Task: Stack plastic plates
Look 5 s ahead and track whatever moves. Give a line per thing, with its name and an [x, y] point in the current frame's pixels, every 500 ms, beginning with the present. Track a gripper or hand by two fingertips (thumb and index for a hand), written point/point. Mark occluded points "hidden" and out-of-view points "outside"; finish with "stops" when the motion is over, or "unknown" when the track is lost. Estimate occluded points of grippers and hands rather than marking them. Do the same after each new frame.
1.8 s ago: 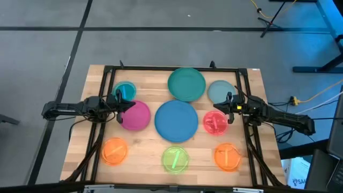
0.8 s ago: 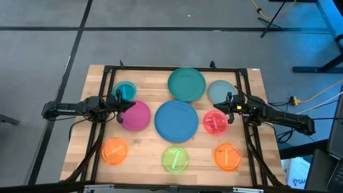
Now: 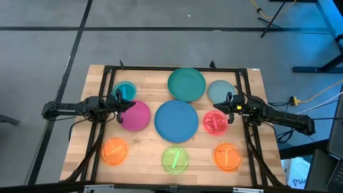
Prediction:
large dark green plate: [186, 84] [186, 84] [186, 84] [186, 84] [186, 84] [186, 84] [189, 81] [177, 90] [172, 110] [174, 114] [174, 114]
hand on the left: outside outside outside outside outside outside outside outside outside [53, 55]/[56, 62] [105, 40]/[105, 47]
robot's left gripper: [136, 103]/[136, 103] [127, 95]/[127, 95] [130, 92]/[130, 92] [129, 89]/[129, 89] [129, 89]/[129, 89] [129, 89]/[129, 89] [129, 89]/[129, 89] [129, 90]/[129, 90] [131, 90]/[131, 90] [131, 89]/[131, 92] [132, 90]/[133, 94]
robot's right gripper: [213, 106]/[213, 106] [214, 104]/[214, 104] [212, 96]/[212, 96] [199, 94]/[200, 94] [194, 102]/[194, 97] [194, 100]/[195, 95] [193, 94]/[193, 94] [179, 110]/[179, 110] [180, 127]/[180, 127] [183, 132]/[182, 127] [194, 125]/[194, 117]

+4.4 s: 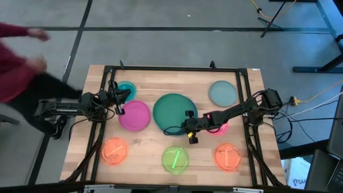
pale blue-grey plate: [222, 93] [222, 93] [222, 93] [222, 93] [222, 93] [223, 92] [213, 89] [195, 95] [180, 109] [175, 113] [174, 114]
hand on the left: [43, 57]/[46, 65] [94, 43]/[95, 50] [146, 29]/[145, 34] [197, 17]/[194, 22] [249, 9]/[245, 14] [272, 18]/[266, 23] [321, 16]/[315, 22] [306, 9]/[300, 13] [271, 3]/[267, 6] outside outside
robot's left gripper: [131, 89]/[131, 91] [131, 90]/[133, 93] [135, 91]/[136, 95] [146, 96]/[147, 100] stops
robot's right gripper: [182, 131]/[181, 127] [190, 129]/[190, 121] [204, 112]/[206, 106] [209, 102]/[212, 98] [211, 99]/[216, 95] [212, 100]/[214, 98] [206, 97]/[206, 97] [191, 107]/[191, 107] [180, 124]/[180, 124] [175, 129]/[175, 128] [176, 130]/[175, 125]

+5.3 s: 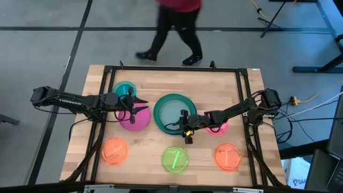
magenta plate: [135, 115] [135, 115] [135, 115] [135, 114] [138, 113] [150, 113] [162, 114] [174, 114] stops
robot's left gripper: [149, 103]/[149, 107] [147, 119]/[145, 125] [141, 128]/[141, 134] [138, 127]/[138, 133] [139, 127]/[139, 127] [149, 121]/[149, 121] [170, 128]/[170, 128] [171, 127]/[171, 129] [168, 121]/[167, 126] [165, 122]/[164, 127] [162, 124]/[161, 129]
robot's right gripper: [174, 133]/[173, 125] [173, 134]/[172, 127] [173, 133]/[172, 125] [173, 133]/[173, 126] [179, 137]/[179, 129] [192, 137]/[191, 129] [196, 137]/[195, 129] [198, 136]/[198, 128] [205, 132]/[207, 125] [207, 130]/[209, 124] [204, 131]/[206, 125]

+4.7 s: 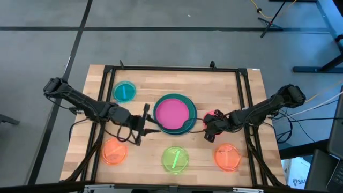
translucent pink plate: [215, 123] [212, 120] [209, 118] [206, 113] [192, 111] [174, 112] stops
robot's left gripper: [163, 125]/[161, 130] [162, 124]/[161, 129] [162, 124]/[161, 129] [162, 124]/[161, 129] [162, 124]/[161, 129] [163, 124]/[162, 129] [163, 123]/[162, 129] [163, 129]/[161, 134] [154, 143]/[153, 148] [148, 149]/[147, 154] [149, 148]/[147, 153]
robot's right gripper: [204, 130]/[206, 124] [204, 132]/[207, 126] [203, 129]/[204, 127] [206, 120]/[206, 120] [194, 115]/[194, 115] [176, 122]/[176, 122] [175, 122]/[176, 120] [175, 127]/[175, 121] [180, 149]/[182, 143] [183, 151]/[186, 146] [184, 149]/[187, 144]

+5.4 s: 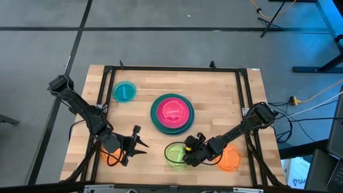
translucent lime green plate: [177, 156] [177, 157] [176, 137] [175, 116] [173, 110] stops
translucent orange plate: [227, 157] [227, 157] [227, 157] [227, 157] [227, 157] [227, 157] [227, 157] [227, 157] [226, 157] [225, 158] [214, 158]
robot's left gripper: [149, 148]/[147, 152] [152, 143]/[150, 148] [154, 137]/[152, 142] [156, 131]/[155, 137] stops
robot's right gripper: [184, 149]/[187, 145] [185, 145]/[185, 145] [185, 130]/[185, 130] [183, 99]/[183, 99] [178, 101]/[178, 100] [185, 117]/[187, 111] [208, 142]/[210, 136] [222, 144]/[223, 139] [224, 146]/[225, 140] [222, 148]/[223, 143] [219, 147]/[219, 147]

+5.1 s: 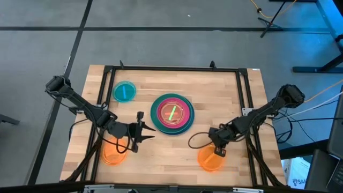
translucent orange plate: [211, 158] [183, 137] [175, 114] stops
robot's left gripper: [156, 131]/[155, 136] [156, 131]/[155, 136] [156, 131]/[155, 136] [156, 132]/[155, 137] [155, 111]/[156, 116] [147, 94]/[149, 98] [131, 95]/[133, 98] [130, 96]/[132, 99] stops
robot's right gripper: [216, 146]/[216, 146] [191, 126]/[191, 126] [186, 108]/[186, 108] [181, 105]/[181, 105] [181, 105]/[182, 102] [186, 126]/[186, 120] [189, 134]/[188, 128] [188, 130]/[188, 124] stops

